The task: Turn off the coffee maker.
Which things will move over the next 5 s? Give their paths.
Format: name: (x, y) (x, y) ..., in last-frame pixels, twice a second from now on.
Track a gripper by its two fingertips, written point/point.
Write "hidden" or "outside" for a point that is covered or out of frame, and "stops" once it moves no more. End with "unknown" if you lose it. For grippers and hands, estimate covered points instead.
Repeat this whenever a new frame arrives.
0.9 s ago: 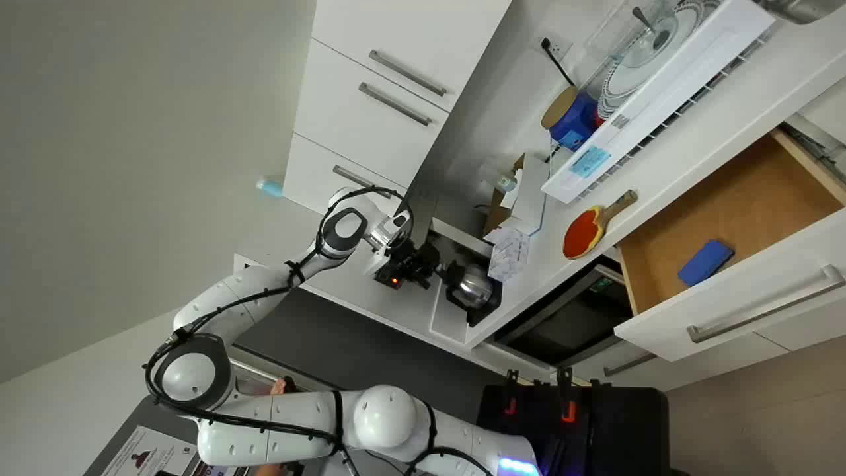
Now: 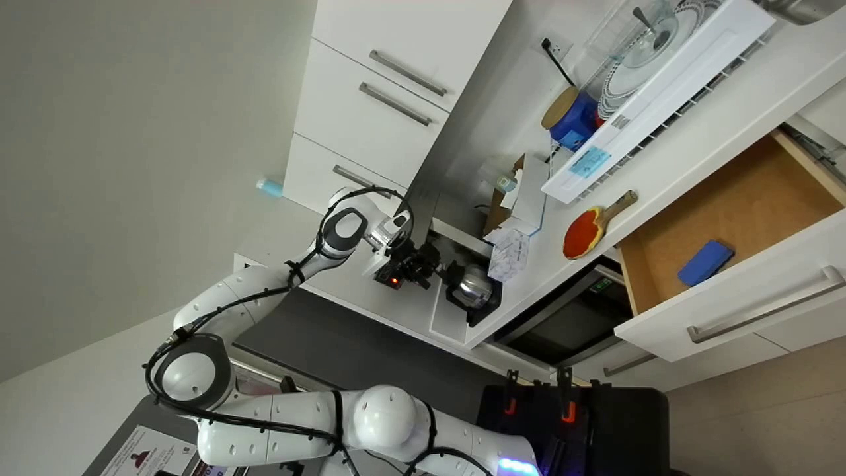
gripper: (446, 277)/(430, 286) (446, 277)/(430, 286) (446, 277)/(430, 286) (446, 277)/(430, 286) (441, 283)/(425, 293) (423, 305)/(409, 317) (422, 307)/(409, 320) (422, 308)/(409, 321) (411, 306)/(398, 320) (399, 304)/(388, 316) (394, 300)/(391, 304)

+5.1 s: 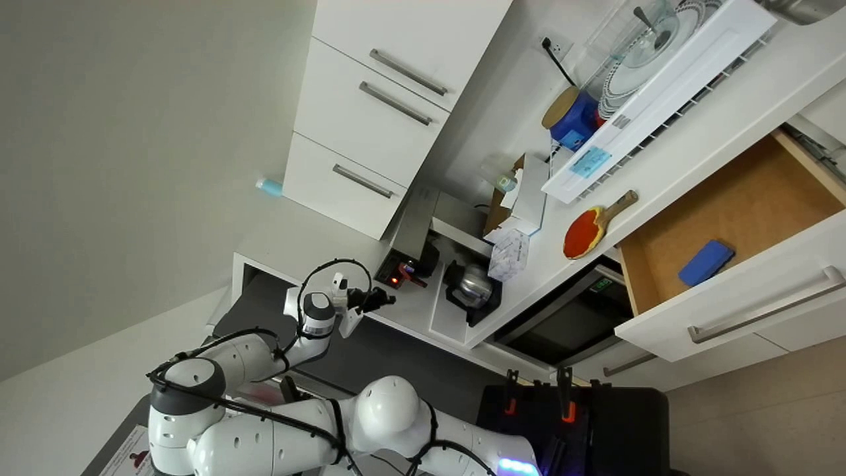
gripper: (395, 298)/(393, 300) (396, 292)/(396, 292) (393, 291)/(393, 291) (393, 291)/(393, 291) (394, 288)/(394, 288) (393, 287)/(393, 287) (394, 284)/(394, 284) (395, 284)/(395, 284) (397, 283)/(396, 283) (396, 284)/(396, 284) (391, 299)/(391, 300)

